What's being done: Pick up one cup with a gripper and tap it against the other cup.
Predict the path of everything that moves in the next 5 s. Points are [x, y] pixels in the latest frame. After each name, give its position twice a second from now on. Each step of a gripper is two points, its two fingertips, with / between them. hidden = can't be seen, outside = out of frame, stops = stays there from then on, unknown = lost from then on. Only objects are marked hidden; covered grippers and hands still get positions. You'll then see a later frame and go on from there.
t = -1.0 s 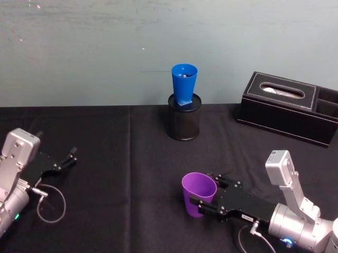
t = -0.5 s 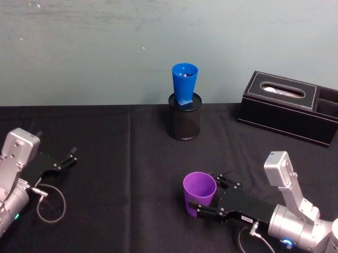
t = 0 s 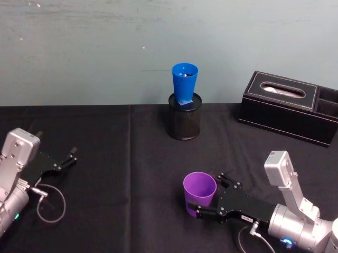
robot's right gripper: [189, 201]/[207, 175] [189, 201]/[207, 175] [191, 191]/[210, 166] [203, 163]/[225, 140] [233, 146]/[263, 133] [242, 146]/[273, 137] stops

